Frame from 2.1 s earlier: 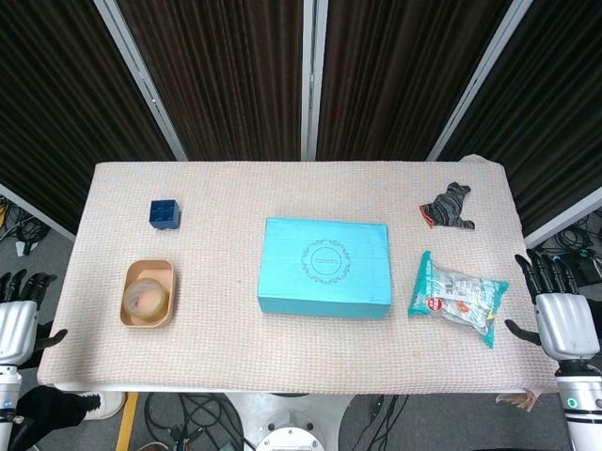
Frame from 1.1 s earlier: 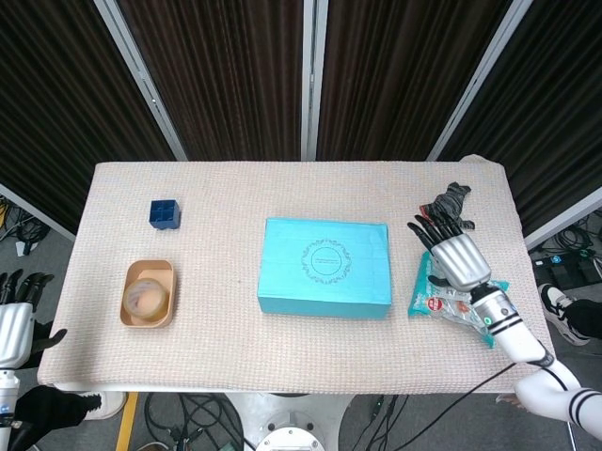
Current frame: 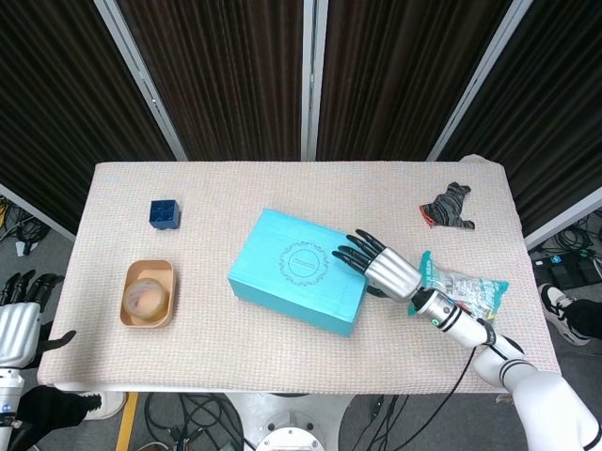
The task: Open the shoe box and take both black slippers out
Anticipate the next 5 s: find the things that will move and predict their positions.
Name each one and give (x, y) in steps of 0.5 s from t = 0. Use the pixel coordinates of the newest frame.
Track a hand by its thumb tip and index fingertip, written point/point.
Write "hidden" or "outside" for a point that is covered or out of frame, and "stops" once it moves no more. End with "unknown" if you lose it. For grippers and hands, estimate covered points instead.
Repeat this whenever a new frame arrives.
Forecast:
turquoise shoe box: (301, 272) (293, 268) (303, 248) (322, 227) (339, 235) (339, 235) (337, 235) (330, 236) stops
black slipper: hidden hidden hidden (304, 276) (306, 273) (306, 273) (305, 273) (301, 268) (323, 250) (406, 268) (405, 301)
left robot hand: (75, 332)/(64, 277) (74, 334)/(63, 279) (71, 334)/(60, 279) (68, 333)/(56, 277) (69, 330)/(58, 275) (63, 336)/(50, 280) (61, 337)/(48, 282) (62, 337)/(48, 282) (63, 333)/(51, 278) (68, 330)/(58, 275) (68, 326)/(58, 271)
right robot hand: (364, 287)/(333, 253) (358, 278)/(337, 252) (374, 243)/(370, 211) (396, 204)/(411, 172) (401, 225)/(403, 175) (339, 290)/(317, 241) (312, 286)/(288, 246) (302, 267)/(288, 241) (336, 255)/(321, 225) (422, 270)/(408, 243) (423, 293)/(403, 264)

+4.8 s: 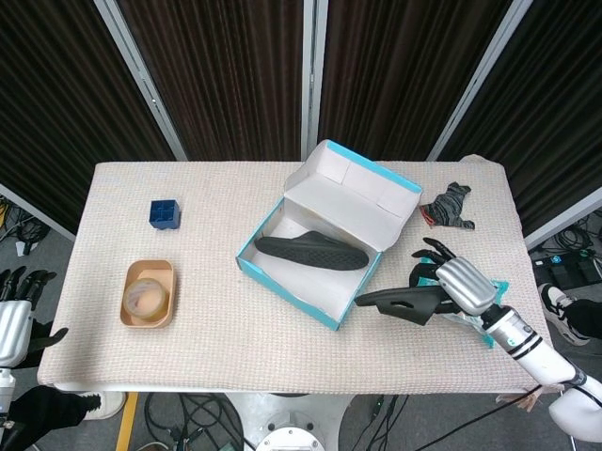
black slipper: (410, 303) (397, 296) (396, 292) (397, 291) stops
black slipper: (312, 251) (312, 251) (312, 251) (312, 251) (313, 252) (321, 253) (321, 253) (321, 253) (318, 245) (277, 224) (204, 219)
left robot hand: (67, 329)/(56, 273) (70, 322)/(61, 266) (112, 284)/(114, 229) (214, 255)/(231, 209) (267, 259)/(285, 217) (278, 260)/(302, 217) (297, 261)/(323, 222) (301, 272)/(319, 232) (298, 264)/(309, 233) (256, 248)/(260, 215) (188, 244)/(185, 208)
right robot hand: (428, 301)/(412, 277) (416, 283)/(389, 245) (438, 253)/(421, 196) (462, 247)/(455, 182) (467, 248)/(461, 183) (473, 244)/(470, 179) (478, 245)/(476, 179) (479, 246)/(478, 180) (478, 246)/(478, 180) (474, 248)/(473, 182) (474, 255)/(473, 190)

